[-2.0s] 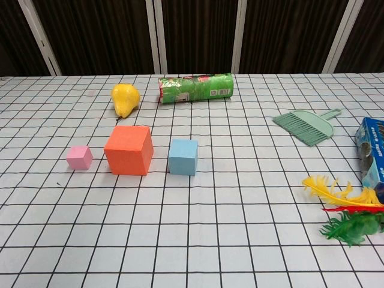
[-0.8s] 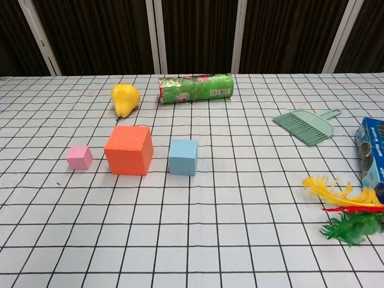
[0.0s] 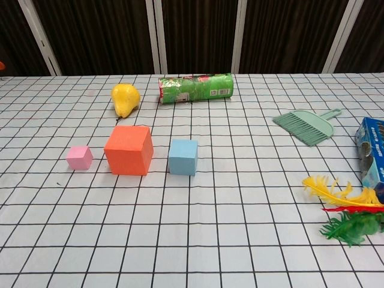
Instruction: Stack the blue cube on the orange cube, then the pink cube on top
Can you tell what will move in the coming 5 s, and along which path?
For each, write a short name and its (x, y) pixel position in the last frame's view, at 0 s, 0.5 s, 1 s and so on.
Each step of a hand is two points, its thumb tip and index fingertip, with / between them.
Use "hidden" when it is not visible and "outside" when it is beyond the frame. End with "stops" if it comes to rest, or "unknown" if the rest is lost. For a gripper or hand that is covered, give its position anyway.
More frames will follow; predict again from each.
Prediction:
blue cube: (184, 157) (184, 157) (184, 157) (184, 157) (184, 157) (184, 157) (184, 157) (184, 157) (185, 155) (178, 134) (141, 104)
robot hand: (0, 120)/(4, 68) (76, 157)/(110, 101) (136, 159)/(159, 110) (157, 164)/(175, 117) (165, 170)/(181, 127) (174, 171)/(188, 136) (178, 167)/(190, 133) (176, 166)/(188, 134) (179, 165)/(189, 137) (173, 145)/(182, 116) (135, 113)/(145, 84)

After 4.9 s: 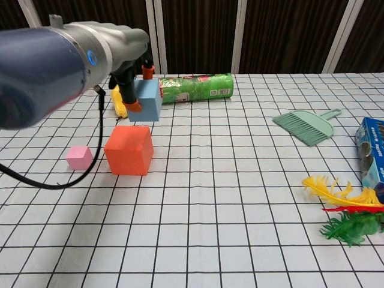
blue cube: (144, 100) (128, 118) (127, 122) (120, 124) (122, 125) (125, 126) (122, 127) stops
robot hand: (138, 110)/(148, 80) (123, 125)/(134, 99) (121, 129)/(133, 103) (114, 131)/(127, 105) (116, 133)/(129, 107) (119, 134)/(131, 108) (112, 133)/(137, 86) (60, 128)/(90, 83) (16, 151)/(41, 117) (39, 159)/(57, 133) (53, 161)/(70, 137)

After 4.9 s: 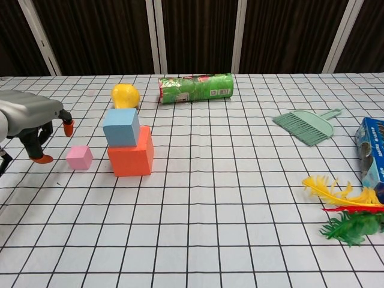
pink cube: (80, 158) (80, 158) (80, 158) (80, 158) (80, 158) (78, 154) (60, 132) (66, 111) (91, 108) (101, 106) (108, 104)
robot hand: (52, 160)/(68, 136) (59, 165)/(74, 142) (64, 166)/(78, 145) (69, 166)/(81, 146) (71, 164)/(81, 147) (70, 158)/(80, 142) (51, 136)/(62, 120) (56, 115)/(67, 98) (82, 111)/(92, 94) (94, 109)/(103, 92) (102, 108)/(109, 90)

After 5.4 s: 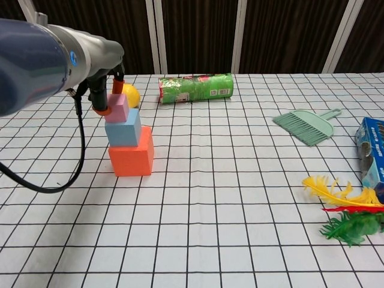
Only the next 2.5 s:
robot hand: (109, 112)/(116, 94) (112, 110)/(119, 92) (111, 109)/(119, 90) (109, 113)/(119, 90) (105, 110)/(124, 68) (94, 86)/(115, 48)

